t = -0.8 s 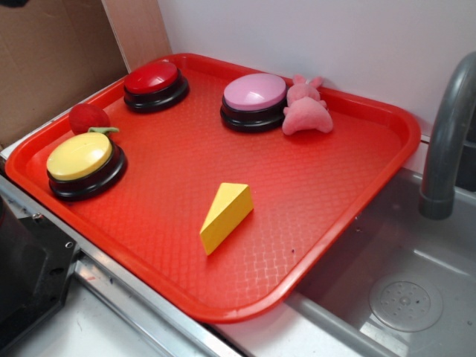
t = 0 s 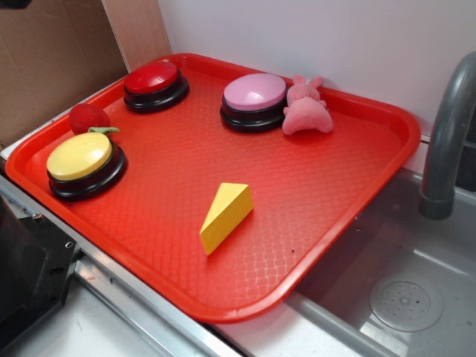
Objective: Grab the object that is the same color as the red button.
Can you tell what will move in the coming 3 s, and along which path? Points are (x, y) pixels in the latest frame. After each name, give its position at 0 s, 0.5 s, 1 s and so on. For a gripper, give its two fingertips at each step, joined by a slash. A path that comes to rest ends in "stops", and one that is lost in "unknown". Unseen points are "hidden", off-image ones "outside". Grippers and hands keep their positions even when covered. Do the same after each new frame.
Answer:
red plush fruit with green leaf: (91, 120) (91, 120) (91, 120) (91, 120) (90, 113) (90, 105) (89, 100)
robot's right gripper: outside/(24, 11) outside/(53, 13) (45, 76)/(99, 63) (64, 123)/(114, 113) (76, 132)/(120, 124) (83, 131)/(117, 125) (93, 86)/(128, 82)

